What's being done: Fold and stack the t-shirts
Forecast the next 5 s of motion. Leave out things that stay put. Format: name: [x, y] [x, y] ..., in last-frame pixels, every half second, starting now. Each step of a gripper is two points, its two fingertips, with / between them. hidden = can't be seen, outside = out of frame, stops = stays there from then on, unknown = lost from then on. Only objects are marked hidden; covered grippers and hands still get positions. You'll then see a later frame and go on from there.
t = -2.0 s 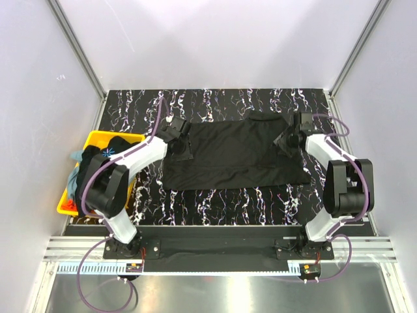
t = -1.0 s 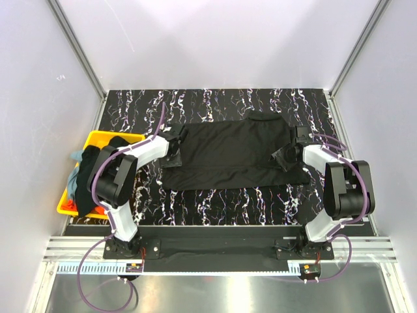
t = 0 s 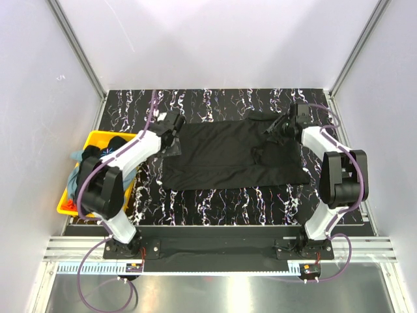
black t-shirt: [236, 153] [236, 153] [242, 158] [246, 161] [246, 161] [246, 161] [246, 161] [243, 159] stops
left gripper: [162, 156]/[181, 154] [165, 164]/[186, 161] [165, 169]/[185, 166] [162, 155]/[181, 151] [160, 132]/[180, 129] [166, 133]/[185, 130] [176, 131]/[185, 130] [176, 130]/[180, 129] [165, 130]/[179, 127] [168, 130]/[179, 128] [173, 130]/[178, 128]
right gripper: [264, 134]/[280, 145] [267, 144]/[283, 154] [278, 148]/[294, 160] [289, 138]/[305, 149] [296, 122]/[311, 129] [296, 121]/[311, 127] [296, 117]/[305, 121] [294, 108]/[301, 113] [292, 107]/[303, 114] [290, 112]/[303, 119] [288, 115]/[300, 121]

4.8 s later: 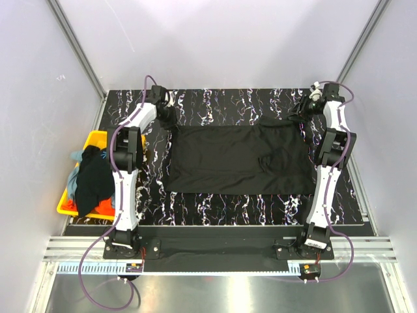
black t-shirt: [241, 158] [241, 158] [241, 158] [241, 158] [241, 157] [241, 159] [241, 163] [240, 165] [240, 167] stops
left gripper: [172, 130]/[178, 128] [175, 130]/[178, 128] [175, 130]/[178, 128] [175, 129]/[178, 128] [173, 131]/[177, 130] [171, 134]/[175, 133] [170, 142]/[173, 141] [168, 143]/[172, 142] [168, 155]/[172, 154] [167, 162]/[171, 161] [163, 166]/[172, 163]
right gripper: [289, 115]/[302, 121] [287, 115]/[298, 120] [291, 115]/[295, 117] [290, 113]/[294, 115] [291, 112]/[294, 114] [294, 118]/[297, 120] [298, 121]/[302, 123] [298, 127]/[301, 129] [297, 142]/[301, 144] [299, 148]/[302, 150] [299, 156]/[302, 158]

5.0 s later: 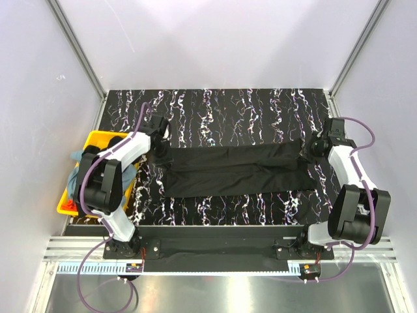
left gripper: [162, 167]/[172, 164] [158, 154]/[177, 150] [163, 149]/[177, 147] [163, 144]/[178, 143] [166, 149]/[188, 148] [176, 158]/[198, 159] [180, 158]/[202, 158] stops
right gripper: [298, 156]/[302, 159] [298, 157]/[301, 160] [298, 157]/[301, 160] [298, 153]/[301, 156] [297, 140]/[302, 144] [296, 140]/[305, 148] [296, 149]/[307, 160] [292, 157]/[304, 170] [292, 157]/[304, 171] [293, 152]/[304, 165] [293, 158]/[304, 170]

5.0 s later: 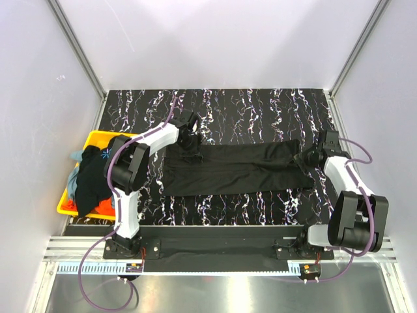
right gripper: [293, 158]/[304, 170] [290, 167]/[303, 181] [290, 168]/[303, 184] [282, 169]/[298, 184] [263, 180]/[282, 189] [264, 168]/[281, 178] [263, 156]/[280, 165] [273, 160]/[288, 180] [276, 164]/[289, 185] [278, 162]/[289, 179] [277, 148]/[291, 161]

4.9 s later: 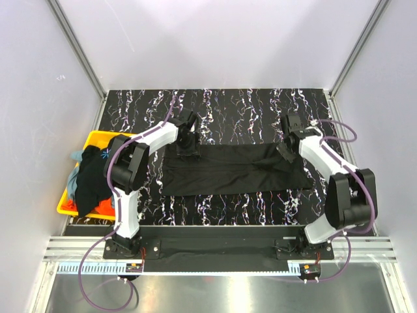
left gripper: [177, 156]/[199, 156] [177, 156]/[199, 156] [177, 156]/[199, 156] [177, 149]/[200, 149] [177, 147]/[200, 147] [177, 149]/[200, 149] [177, 151]/[199, 151] [174, 156]/[197, 156] [172, 158]/[195, 158] [173, 157]/[196, 157] [178, 150]/[202, 150]
right gripper: [277, 148]/[291, 162] [274, 146]/[291, 155] [272, 143]/[289, 153] [266, 154]/[284, 167] [265, 156]/[280, 168] [265, 153]/[280, 166] [265, 149]/[279, 162] [265, 136]/[279, 146] [286, 140]/[300, 150] [295, 133]/[307, 141] [293, 119]/[305, 125]

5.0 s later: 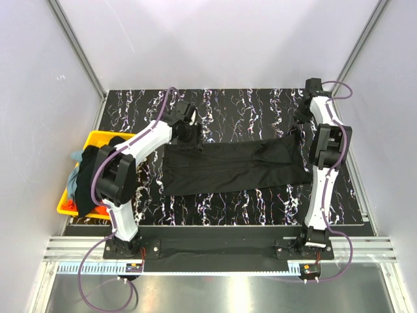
black t-shirt: [235, 165] [235, 165] [235, 165] [235, 165] [235, 165] [234, 165] [232, 164] [232, 158] [235, 147] stops
left gripper: [179, 149]/[202, 149] [182, 162]/[205, 164] [168, 165]/[191, 165] [161, 167]/[184, 168] [160, 169]/[181, 170] [159, 168]/[180, 168] [156, 170]/[176, 168] [156, 170]/[176, 170] [172, 172]/[193, 171] [182, 181]/[203, 182] [181, 189]/[201, 190]
right gripper: [293, 118]/[304, 124] [285, 127]/[296, 134] [264, 140]/[279, 149] [262, 139]/[276, 149] [264, 139]/[277, 148] [273, 141]/[288, 152] [281, 158]/[296, 170] [280, 144]/[295, 155] [281, 126]/[297, 135] [291, 126]/[305, 134] [296, 129]/[309, 137]

